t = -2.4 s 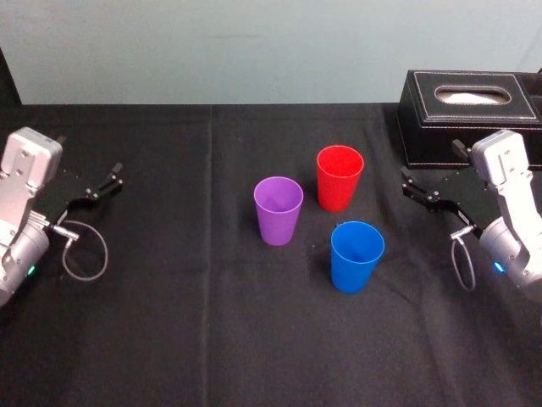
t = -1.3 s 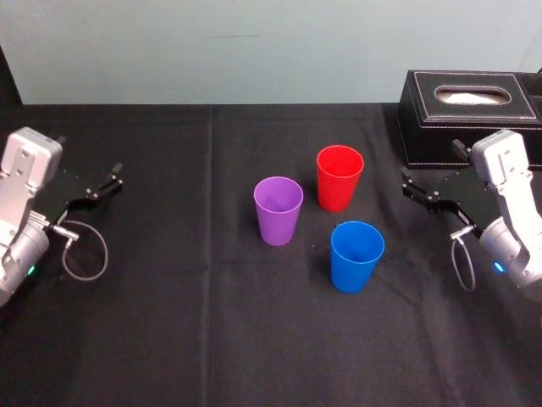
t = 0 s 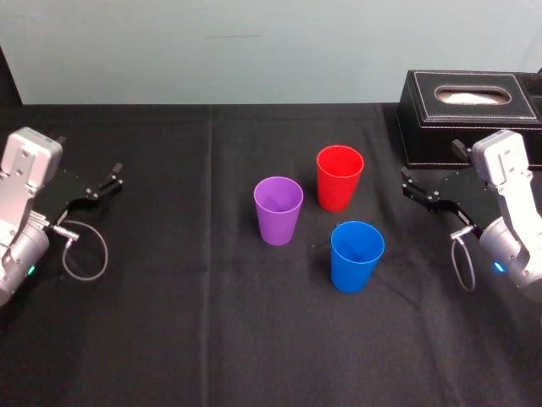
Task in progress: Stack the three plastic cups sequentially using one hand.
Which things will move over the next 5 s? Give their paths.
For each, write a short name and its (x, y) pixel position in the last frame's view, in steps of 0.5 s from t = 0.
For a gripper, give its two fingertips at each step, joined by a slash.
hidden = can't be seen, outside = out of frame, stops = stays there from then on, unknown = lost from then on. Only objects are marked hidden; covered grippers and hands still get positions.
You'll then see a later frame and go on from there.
blue plastic cup: (356, 256) (356, 256) (356, 256) (356, 256) (356, 256) (356, 256) (356, 256) (354, 252) (353, 248) (351, 219) (348, 152)
robot's right gripper: (405, 166)/(452, 142) (415, 151)/(464, 128) (417, 200)/(460, 174) (377, 271)/(411, 234) (355, 276)/(388, 239) (335, 263)/(369, 228) (325, 258)/(359, 224) (327, 256)/(358, 225) (330, 252)/(355, 227) (328, 221)/(352, 195) (321, 137)/(347, 112)

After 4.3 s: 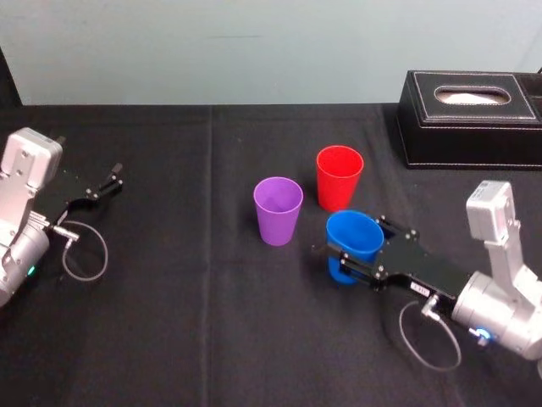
blue plastic cup: (352, 246) (349, 179) (346, 124) (344, 122) (347, 127) (345, 137) (346, 143) (346, 148) (346, 153) (339, 170) (339, 170)
robot's right gripper: (329, 241)/(354, 216) (322, 169)/(347, 143) (320, 112)/(347, 90) (320, 112)/(346, 93) (324, 117)/(350, 99) (322, 127)/(348, 109) (323, 134)/(349, 116) (325, 140)/(350, 122) (325, 141)/(351, 123) (321, 145)/(356, 120) (321, 144)/(356, 120)

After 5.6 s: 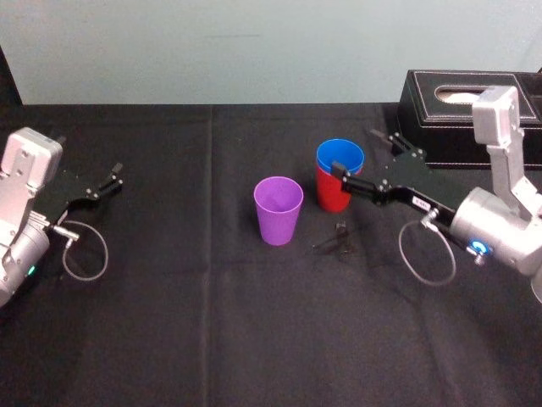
purple plastic cup: (278, 210) (278, 210) (278, 210) (278, 210) (278, 210) (278, 210) (277, 210) (276, 211) (281, 210) (325, 196) (362, 178)
robot's right gripper: (332, 162)/(368, 135) (312, 223)/(346, 190) (293, 232)/(329, 201) (270, 223)/(310, 194) (262, 212)/(302, 185) (253, 207)/(293, 181) (251, 207)/(292, 181) (255, 204)/(287, 183) (253, 207)/(283, 186) (298, 186)/(327, 163) (349, 171)/(379, 148)

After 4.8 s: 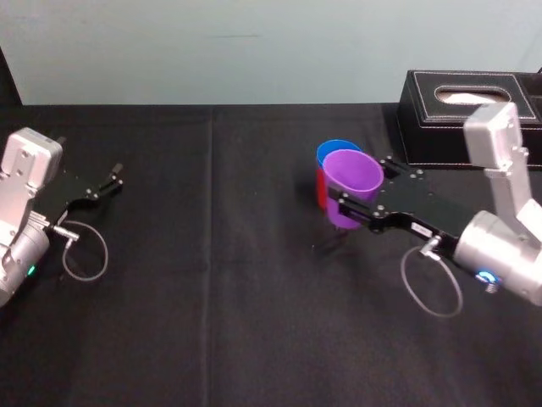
purple plastic cup: (351, 187) (378, 163) (370, 137) (353, 121) (346, 116) (342, 118) (341, 122) (342, 128) (344, 135) (346, 142) (346, 149)
robot's right gripper: (330, 180)/(359, 156) (362, 157)/(392, 135) (346, 125)/(377, 106) (329, 109)/(361, 91) (325, 107)/(356, 90) (320, 107)/(351, 90) (321, 112)/(351, 95) (321, 120)/(351, 103) (325, 127)/(355, 110) (327, 135)/(356, 118) (327, 143)/(357, 126)

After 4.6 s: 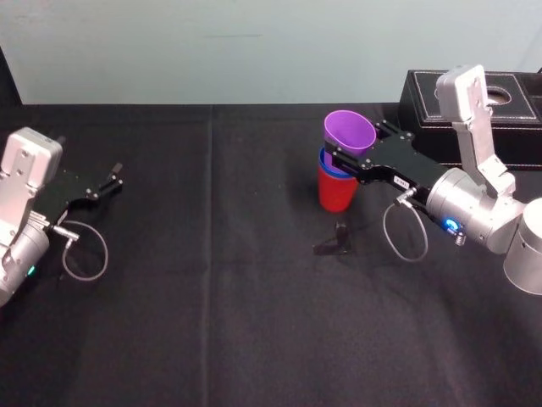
purple plastic cup: (347, 144) (345, 150) (344, 152) (343, 153) (342, 157) (341, 163) stops
robot's right gripper: (328, 137)/(357, 120) (326, 144)/(356, 127) (323, 147)/(353, 130) (324, 148)/(353, 131) (324, 147)/(354, 130) (319, 151)/(359, 127) (324, 146)/(365, 121) (342, 177)/(384, 148) (342, 207)/(385, 178) (346, 205)/(391, 177) (346, 205)/(391, 178)

